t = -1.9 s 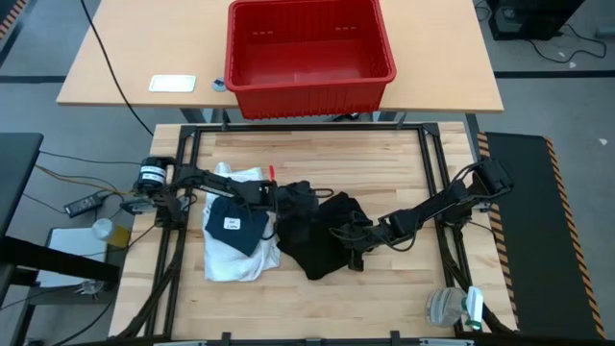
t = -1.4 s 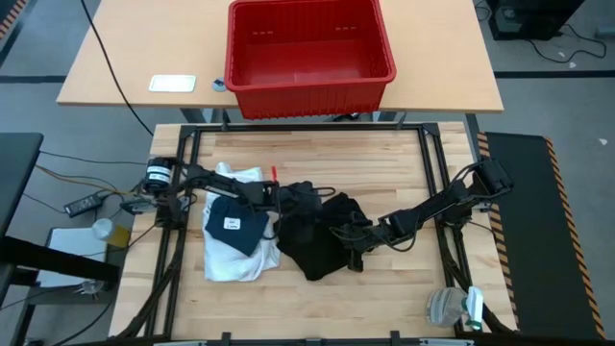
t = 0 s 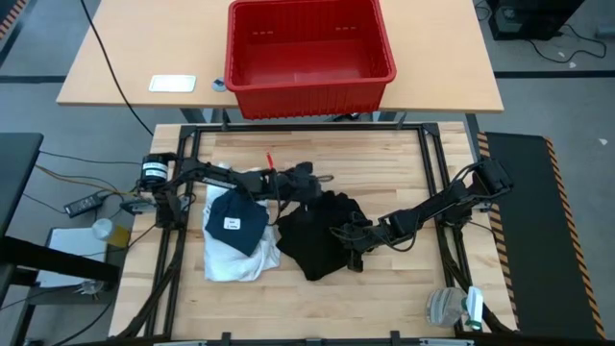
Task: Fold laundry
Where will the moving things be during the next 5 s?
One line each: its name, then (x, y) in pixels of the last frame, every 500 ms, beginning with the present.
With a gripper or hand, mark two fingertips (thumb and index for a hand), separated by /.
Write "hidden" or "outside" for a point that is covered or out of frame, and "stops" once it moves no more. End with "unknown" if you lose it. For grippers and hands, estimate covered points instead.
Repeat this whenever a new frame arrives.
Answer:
black shirt: (320, 234) (320, 234) (320, 234) (323, 231) (329, 226) stops
robot's left gripper: (325, 192)/(325, 193) (329, 205)/(327, 216) (313, 236)/(312, 245) (309, 240)/(308, 249) (305, 238)/(304, 247) (310, 237)/(309, 246) (326, 218)/(327, 227) (323, 188)/(325, 196) (327, 197)/(327, 205) (306, 209)/(305, 217) (293, 199)/(293, 207)
robot's right gripper: (336, 253)/(337, 240) (335, 252)/(336, 239) (334, 250)/(336, 238) (328, 234)/(330, 220) (341, 215)/(346, 203) (341, 219)/(346, 207) (342, 240)/(347, 228) (338, 245)/(343, 233) stops

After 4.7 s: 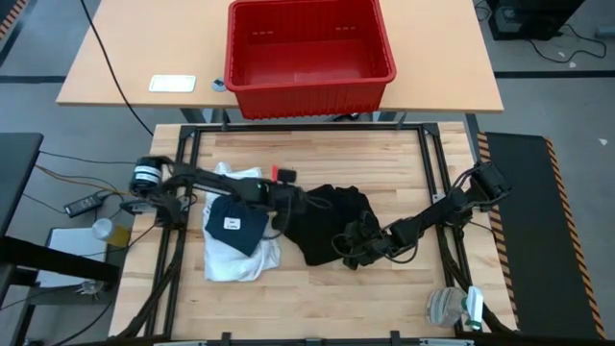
robot's left gripper: (298, 195)/(297, 203) (293, 206)/(292, 214) (283, 191)/(282, 199) (285, 187)/(283, 196) (301, 220)/(298, 229) (323, 227)/(321, 239) stops
robot's right gripper: (338, 244)/(343, 232) (338, 244)/(343, 233) (338, 244)/(342, 233) (338, 245)/(342, 233) (332, 245)/(336, 232) (338, 219)/(344, 206) (334, 198)/(339, 186) (355, 158)/(364, 149) (345, 217)/(349, 205) (367, 224)/(374, 213) (373, 221)/(379, 210)

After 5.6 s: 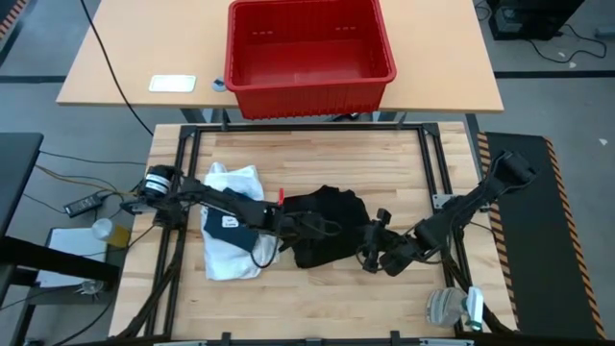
black shirt: (325, 225) (324, 224) (324, 223) (324, 223) (326, 222) (327, 223) (327, 227) (329, 234) (330, 236) (325, 233) (302, 241)
robot's left gripper: (326, 224)/(325, 237) (321, 260)/(317, 281) (319, 249)/(317, 268) (316, 249)/(314, 264) (320, 250)/(320, 252) (322, 246)/(322, 248) (321, 247)/(321, 249) (329, 259)/(329, 261) (324, 264)/(321, 276) (296, 252)/(295, 266) (269, 233)/(269, 247)
robot's right gripper: (352, 242)/(356, 228) (338, 247)/(343, 227) (336, 257)/(340, 238) (336, 264)/(338, 246) (334, 268)/(334, 252) (331, 269)/(329, 247) (335, 262)/(334, 238) (331, 254)/(331, 233) (326, 249)/(326, 246) (327, 242)/(327, 239) (299, 232)/(299, 228)

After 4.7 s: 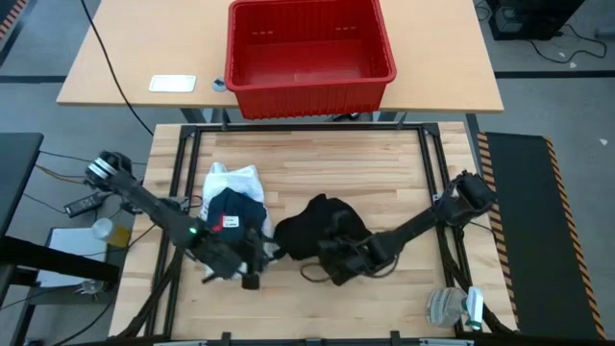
black shirt: (321, 231) (289, 247) (257, 253) (240, 245) (234, 233) (228, 222) (228, 218) stops
robot's left gripper: (282, 244)/(283, 258) (262, 230)/(261, 244) (243, 215)/(242, 231) (225, 189)/(225, 206) (221, 179)/(222, 196) (220, 174)/(222, 191) (221, 174)/(222, 191) (222, 177)/(224, 194) (223, 178)/(224, 194) (235, 199)/(235, 214) (233, 199)/(238, 210)
robot's right gripper: (317, 233)/(318, 229) (288, 242)/(287, 238) (257, 246)/(257, 241) (240, 239)/(239, 235) (216, 238)/(216, 235) (207, 211)/(208, 210) (225, 207)/(227, 207) (231, 210)/(237, 209) (242, 194)/(250, 192) (268, 192)/(276, 180) (248, 236)/(249, 217)

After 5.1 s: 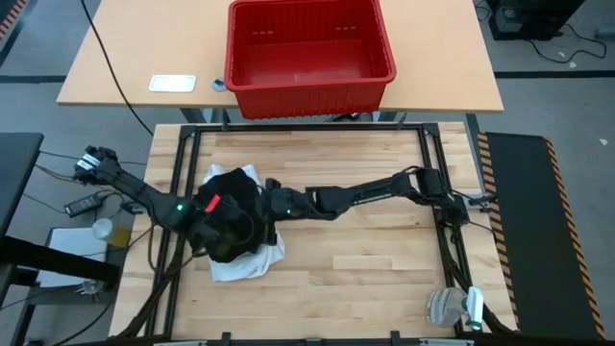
robot's left gripper: (235, 202)/(239, 214) (223, 223)/(227, 233) (217, 246)/(220, 257) (213, 228)/(217, 239) (213, 188)/(218, 197) (224, 160)/(230, 169) (232, 150)/(238, 160) (270, 198)/(271, 211) (267, 215)/(267, 228) (267, 192)/(269, 204) (266, 179)/(269, 190)
robot's right gripper: (246, 227)/(248, 208) (247, 208)/(246, 190) (251, 209)/(250, 191) (272, 191)/(273, 172) (270, 219)/(267, 201) (270, 227)/(268, 208) (271, 226)/(269, 207) (291, 206)/(294, 187) (311, 190)/(316, 172) (316, 157)/(324, 142) (316, 127)/(323, 113)

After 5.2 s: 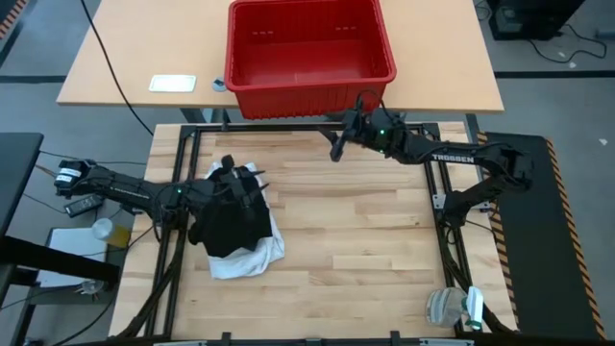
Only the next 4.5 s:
red plastic basket: (308, 57) (308, 57) (308, 57) (308, 57) (308, 57) (308, 57) (308, 59) (307, 63) (308, 67) (308, 70)
hand on the right: outside outside outside outside (404, 327)/(424, 312) (412, 313)/(432, 301) (408, 317)/(427, 305) (407, 328)/(426, 313) outside outside
robot's left gripper: (266, 173)/(270, 184) (263, 154)/(269, 164) (264, 145)/(269, 155) (225, 92)/(233, 95) (236, 82)/(244, 85) (252, 68)/(261, 71) (249, 81)/(258, 82) (244, 95)/(252, 97) (245, 97)/(253, 100) (252, 92)/(260, 96)
robot's right gripper: (315, 128)/(322, 115) (317, 107)/(324, 94) (319, 90)/(324, 78) (322, 69)/(329, 60) (349, 62)/(356, 54) (368, 67)/(377, 60) (361, 75)/(369, 71) (360, 100)/(366, 96) (361, 106)/(367, 102) (358, 87)/(364, 83)

